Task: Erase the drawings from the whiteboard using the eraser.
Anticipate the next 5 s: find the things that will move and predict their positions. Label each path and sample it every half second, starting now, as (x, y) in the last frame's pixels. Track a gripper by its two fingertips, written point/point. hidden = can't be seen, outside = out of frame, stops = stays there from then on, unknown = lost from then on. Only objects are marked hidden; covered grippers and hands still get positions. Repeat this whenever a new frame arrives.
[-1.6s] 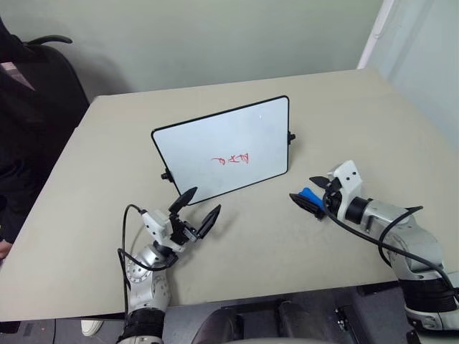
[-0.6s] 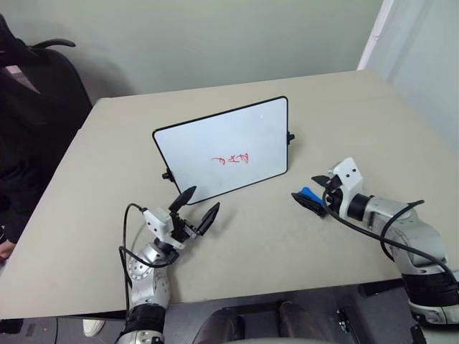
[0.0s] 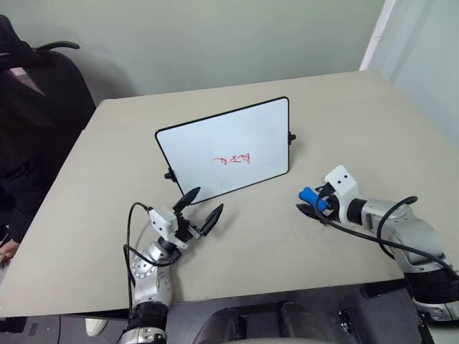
blue bone-shaped eraser: (313, 199) (313, 199) (306, 190) (273, 155) (249, 156) (250, 152) (251, 148) (250, 147) (247, 146) (245, 160) (242, 163)
small black-framed whiteboard: (225, 149) (225, 149) (225, 149) (225, 149) (224, 148) (223, 145) stops
right gripper: (296, 205)/(315, 188) (301, 202)/(314, 191) (297, 192)/(307, 185) (262, 159)/(273, 152) (239, 158)/(250, 151) (241, 154)/(251, 148) (243, 151)/(253, 145) (242, 149)/(252, 144) (239, 149)/(250, 143) (238, 163)/(248, 156) (235, 166)/(245, 159)

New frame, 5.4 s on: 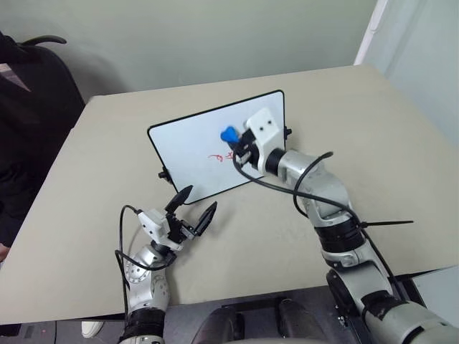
blue bone-shaped eraser: (236, 140) (233, 137) (236, 158) (229, 154) (230, 159) (230, 168) (224, 153) (223, 170) (212, 148) (232, 176) (232, 173)
right gripper: (227, 143)/(238, 137) (225, 140)/(236, 134) (229, 161)/(239, 154) (222, 157)/(232, 150) (223, 162)/(233, 156) (224, 171)/(233, 164) (216, 157)/(226, 149) (217, 173)/(226, 166) (206, 151)/(215, 143) (227, 179)/(235, 172) (226, 177)/(235, 169)

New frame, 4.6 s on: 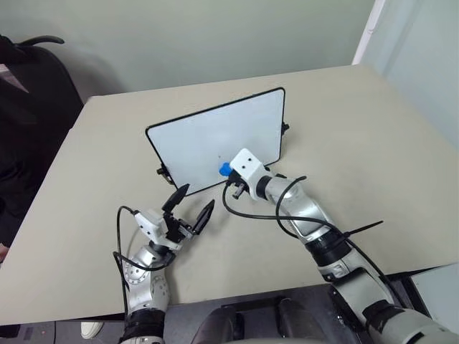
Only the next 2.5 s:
blue bone-shaped eraser: (232, 174) (232, 173) (232, 171) (265, 146) (320, 183) (316, 186)
right gripper: (226, 178)/(235, 171) (226, 176)/(235, 169) (226, 175)/(235, 168) (255, 149)/(266, 142) (299, 186)/(318, 175) (301, 191)/(321, 176)

